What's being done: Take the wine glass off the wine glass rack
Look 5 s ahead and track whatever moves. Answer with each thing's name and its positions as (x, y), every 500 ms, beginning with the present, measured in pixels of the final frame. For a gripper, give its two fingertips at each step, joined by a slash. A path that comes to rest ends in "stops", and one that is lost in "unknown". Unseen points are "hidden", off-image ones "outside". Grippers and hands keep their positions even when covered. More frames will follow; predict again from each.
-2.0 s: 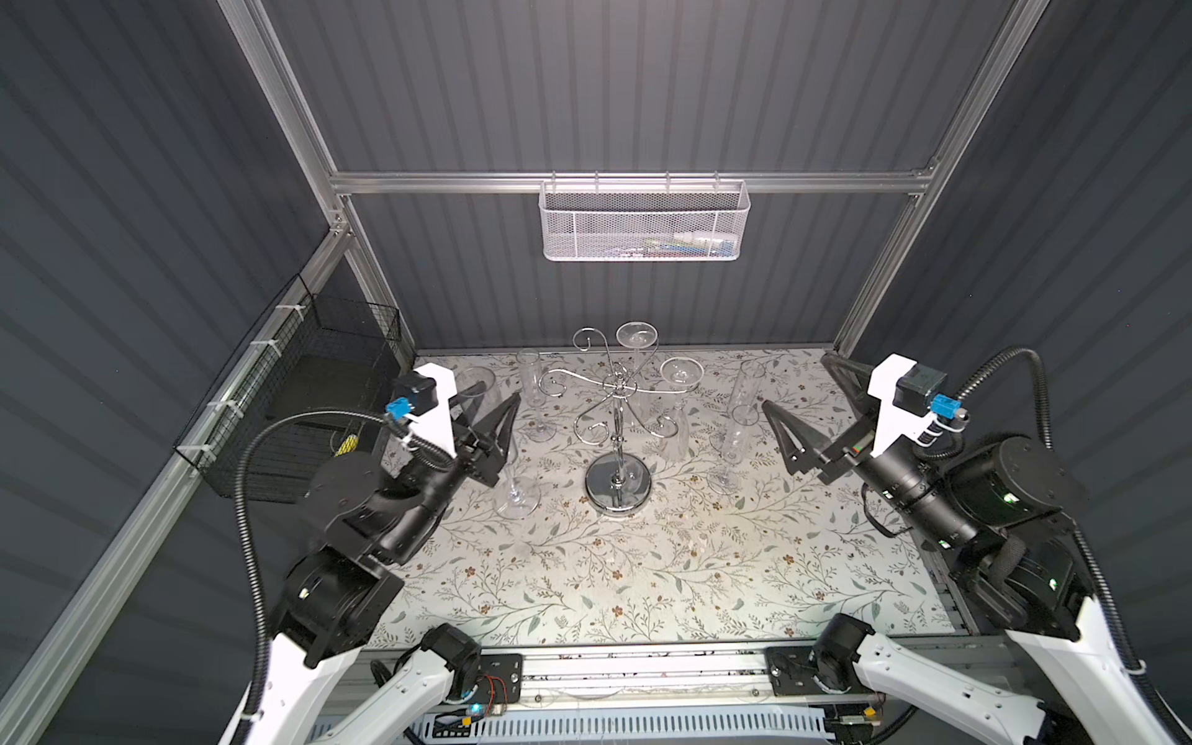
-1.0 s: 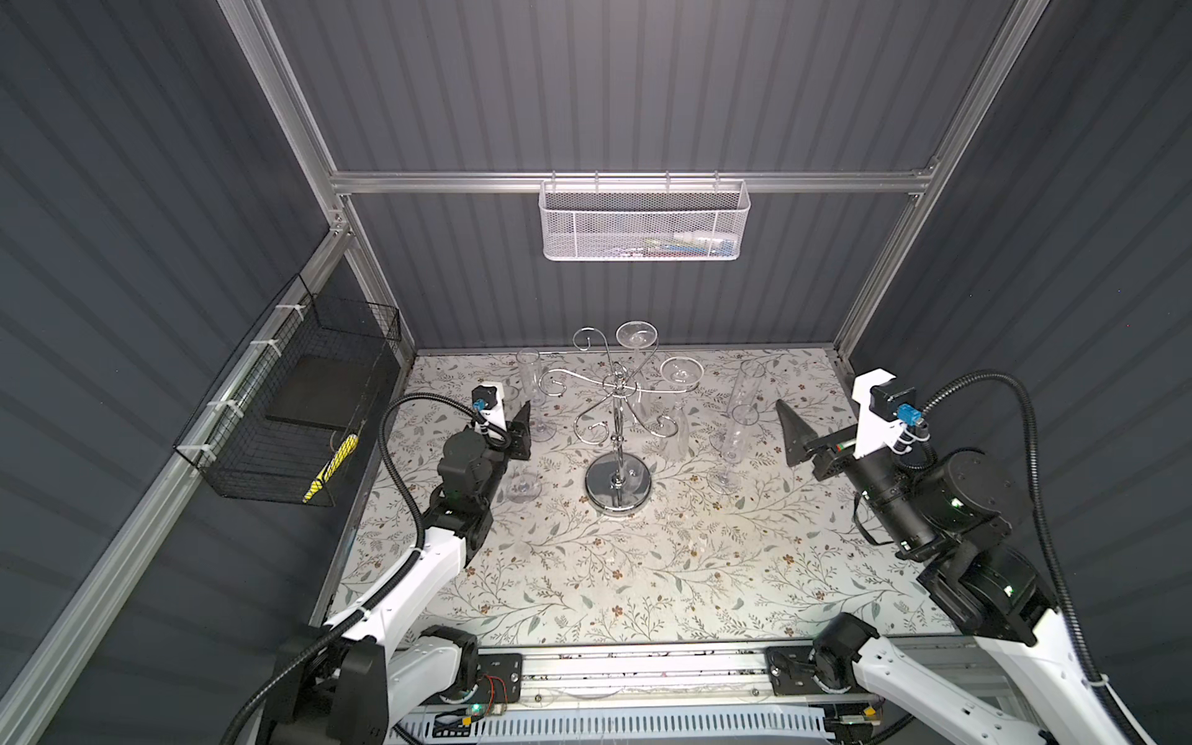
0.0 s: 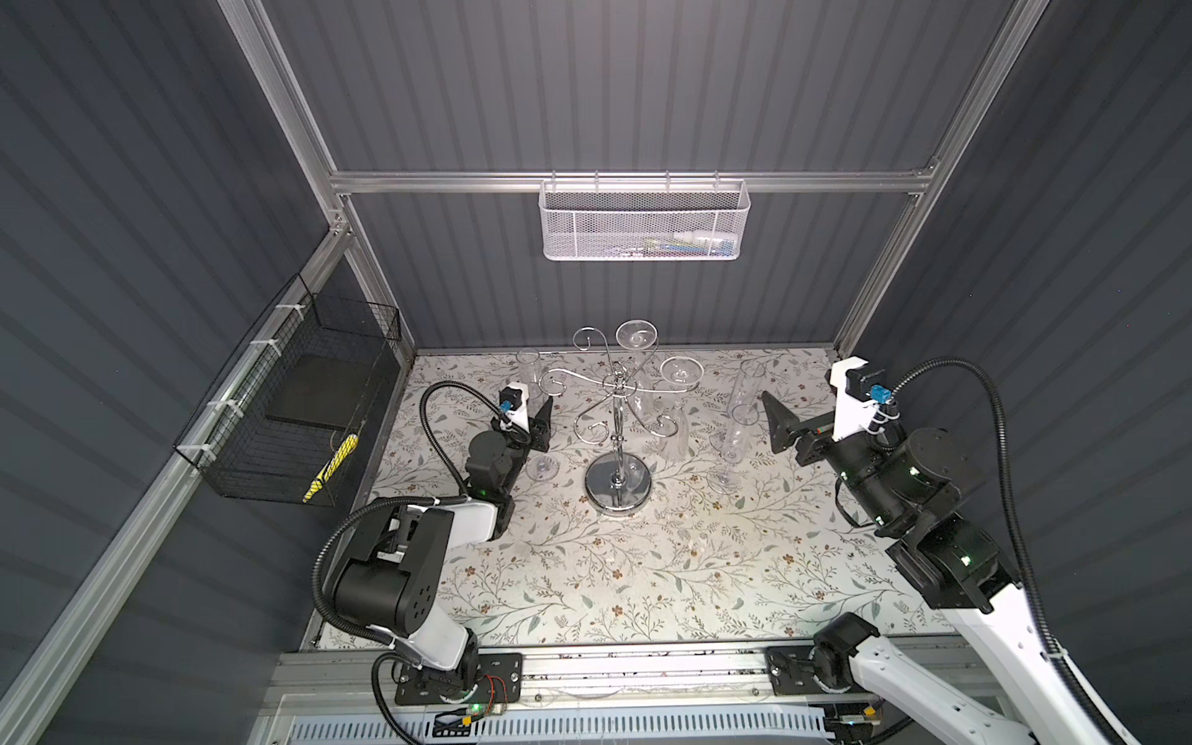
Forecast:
robot's left gripper: (529, 393)/(549, 398) (526, 396)/(553, 403) (510, 389)/(556, 399) (491, 392)/(541, 401) (474, 406)/(528, 414) stops
robot's right gripper: (764, 392)/(823, 371) (761, 396)/(819, 375) (764, 395)/(822, 378) (764, 390)/(818, 380) (742, 389)/(781, 389) (725, 370)/(734, 379) (700, 355)/(705, 363) (692, 357)/(694, 362) (689, 360)/(690, 361) (689, 357)/(689, 357) (699, 350)/(699, 351)

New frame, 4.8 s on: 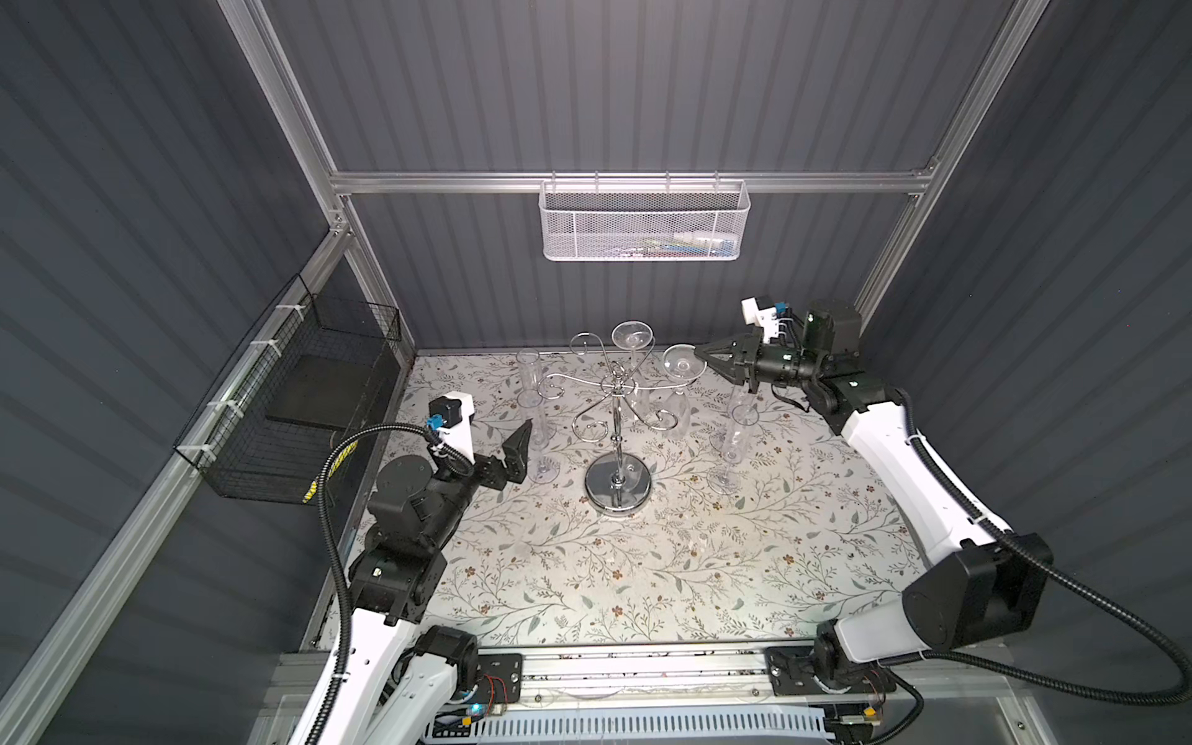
clear wine glass: (680, 397) (681, 400) (672, 394) (659, 386) (681, 365) (702, 344) (701, 333) (670, 326) (658, 325) (660, 314) (661, 305)
robot's left gripper: (475, 411)/(529, 423) (473, 410)/(527, 422) (472, 410)/(527, 422) (468, 408)/(524, 420) (463, 387)/(516, 390) (501, 352)/(536, 343) (578, 319)/(591, 307) (646, 341)/(655, 331) (678, 358)/(684, 351) (682, 354)/(683, 352) (667, 350)/(670, 351)
robot's right gripper: (695, 352)/(695, 353) (700, 355)/(700, 356) (689, 365)/(690, 365) (674, 342)/(674, 343) (709, 322)/(709, 323) (749, 296)/(750, 296) (728, 356)/(728, 354) (699, 382)/(700, 380) (689, 393)/(689, 390) (680, 414)/(683, 399) (712, 371)/(747, 305)

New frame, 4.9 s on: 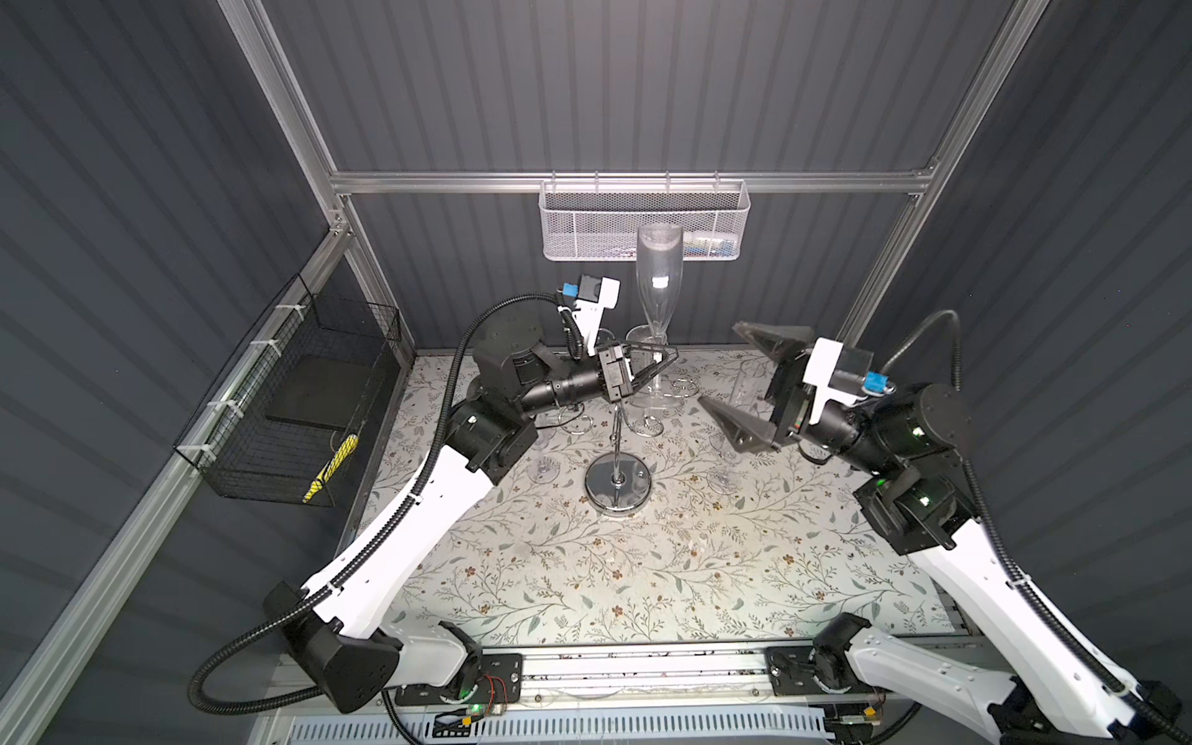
clear wine glass: (659, 304) (669, 311) (678, 319) (693, 333) (747, 396) (761, 473) (736, 497) (726, 495) stops
robot's left gripper: (674, 352)/(676, 353) (660, 361)/(664, 365) (659, 367)/(662, 372) (641, 357)/(669, 394) (564, 355)/(615, 402) (546, 355)/(602, 398) (543, 354)/(600, 393) (553, 354)/(609, 392) (552, 352)/(609, 390) (528, 350)/(590, 383) (513, 366)/(575, 396)
robot's right gripper: (700, 402)/(733, 330) (695, 297)/(721, 264) (665, 298)/(680, 282) (664, 307)/(676, 293) (750, 361)/(771, 337) (748, 454)/(772, 438) (711, 487)/(733, 474) (705, 476)/(727, 463) (695, 482)/(735, 457) (719, 396)/(767, 367) (681, 292)/(696, 289)

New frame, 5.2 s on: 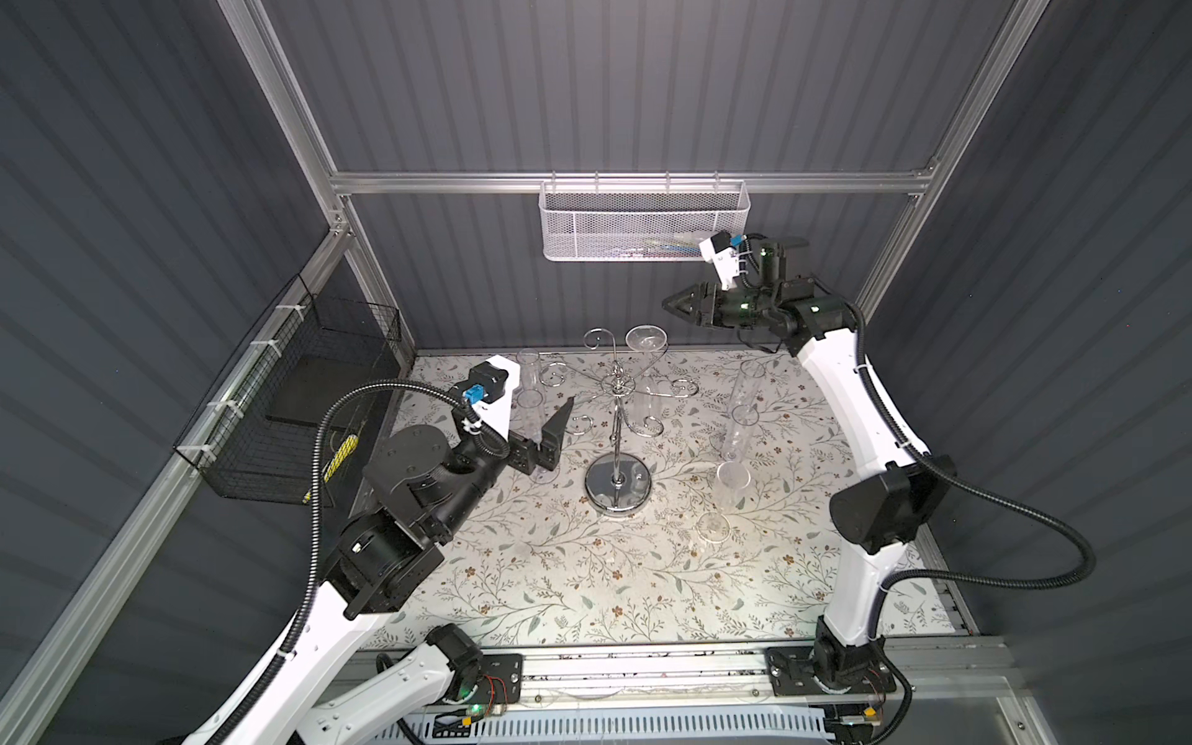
clear wine glass: (643, 378) (643, 378) (643, 376) (646, 367) (648, 359) (663, 350) (654, 347) (641, 337) (641, 311) (672, 287) (685, 309)
robot's left gripper: (509, 371)/(572, 401) (510, 375)/(571, 404) (510, 375)/(571, 404) (510, 375)/(572, 404) (510, 375)/(572, 404) (511, 375)/(572, 405) (511, 375)/(572, 405) (507, 377)/(568, 400) (524, 363)/(579, 374) (576, 351)/(613, 350) (636, 342)/(651, 325)
robot's right gripper: (664, 303)/(674, 305) (652, 323)/(658, 327) (651, 326)/(654, 328) (652, 324)/(653, 325) (657, 318)/(657, 318) (675, 308)/(675, 309) (667, 325)/(667, 326) (643, 311)/(643, 312) (654, 277)/(655, 277) (692, 270)/(692, 270) (722, 318)/(723, 316)

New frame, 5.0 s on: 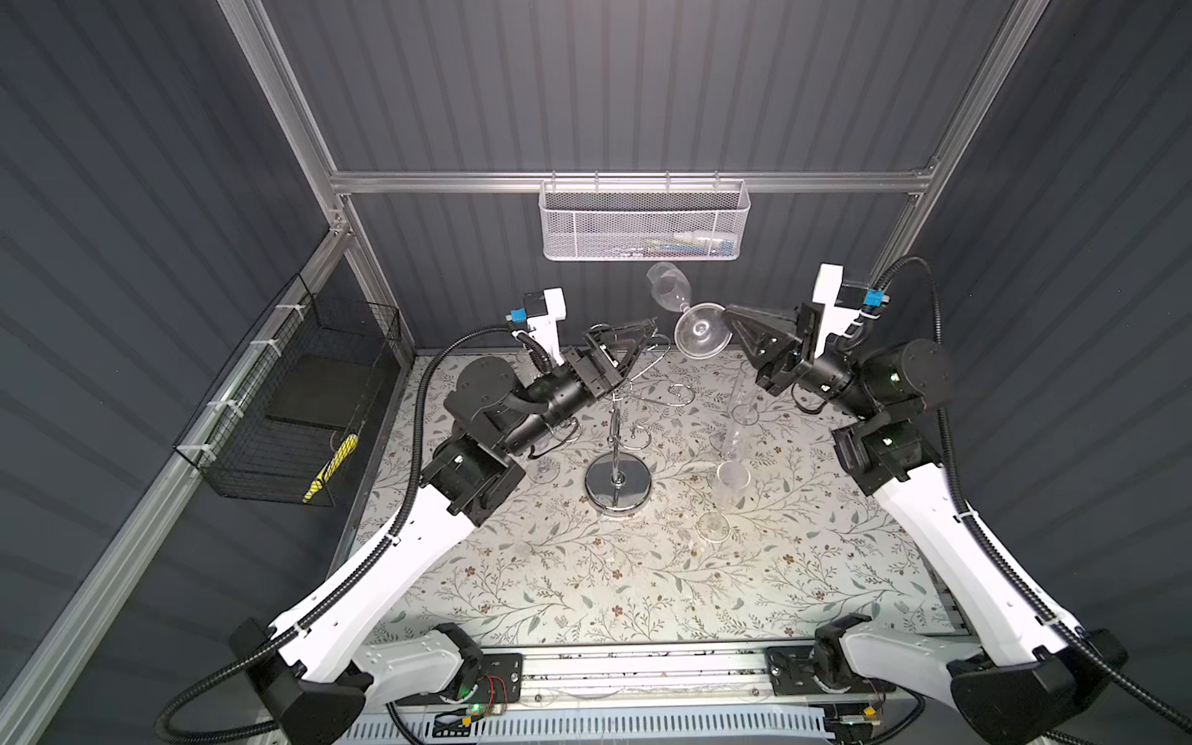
clear wine glass: (685, 309) (667, 313) (649, 312) (633, 305) (598, 315) (608, 351) (619, 367) (637, 402) (683, 501) (669, 529) (661, 531)
robot's left gripper: (636, 342)/(651, 325) (666, 345)/(666, 318) (675, 339)/(672, 323) (671, 335)/(671, 332) (614, 355)/(618, 357) (597, 404)/(601, 408) (594, 411)/(598, 416) (563, 399)/(607, 447) (481, 401)/(543, 438) (468, 418)/(532, 438) (478, 416)/(540, 432)
robot's right gripper: (722, 318)/(723, 316) (719, 345)/(719, 343) (698, 365)/(698, 363) (683, 394)/(691, 350) (708, 367)/(730, 303) (591, 359)/(617, 318) (600, 350)/(615, 325) (622, 377)/(634, 350) (666, 485)/(678, 454) (646, 520)/(662, 495) (638, 521)/(656, 497)

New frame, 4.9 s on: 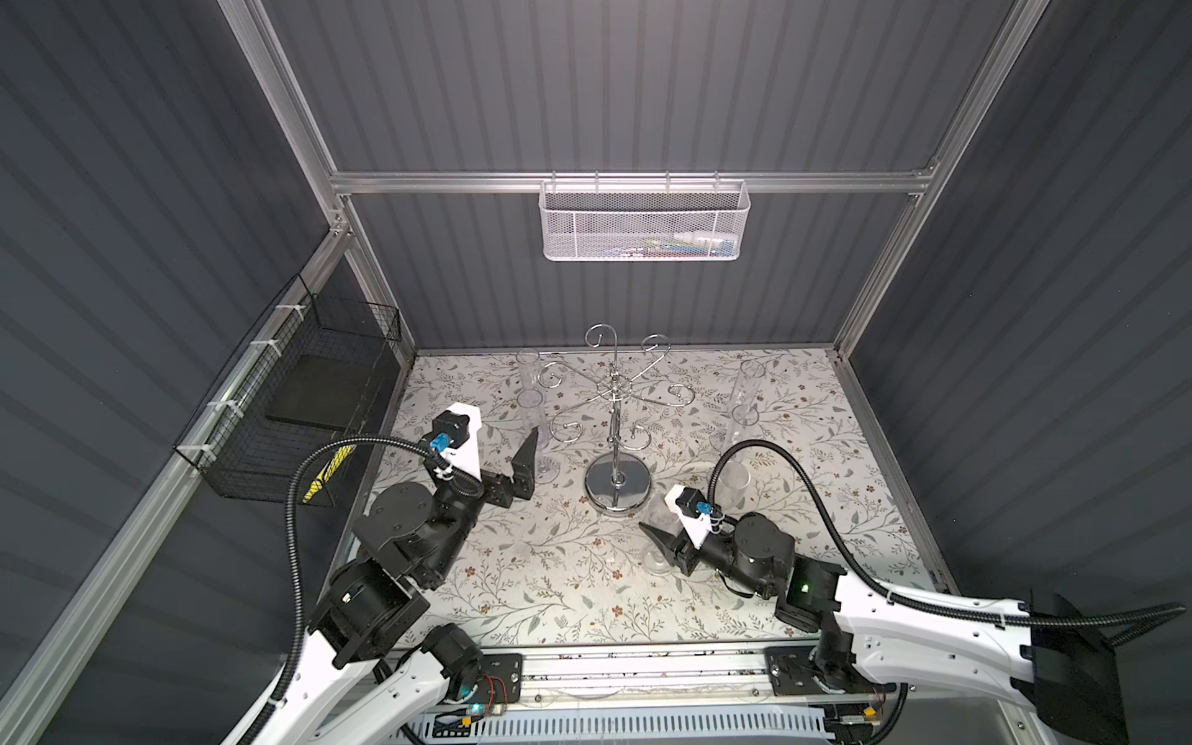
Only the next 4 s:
robot's left gripper: (475, 415)/(538, 431) (478, 417)/(540, 430) (472, 425)/(535, 435) (446, 451)/(504, 447) (434, 484)/(480, 471) (456, 453)/(500, 446) stops
robot's right gripper: (638, 519)/(656, 495) (637, 520)/(655, 498) (641, 521)/(674, 480) (748, 426)/(807, 406) (784, 467)/(830, 472) (780, 438)/(823, 442) stops

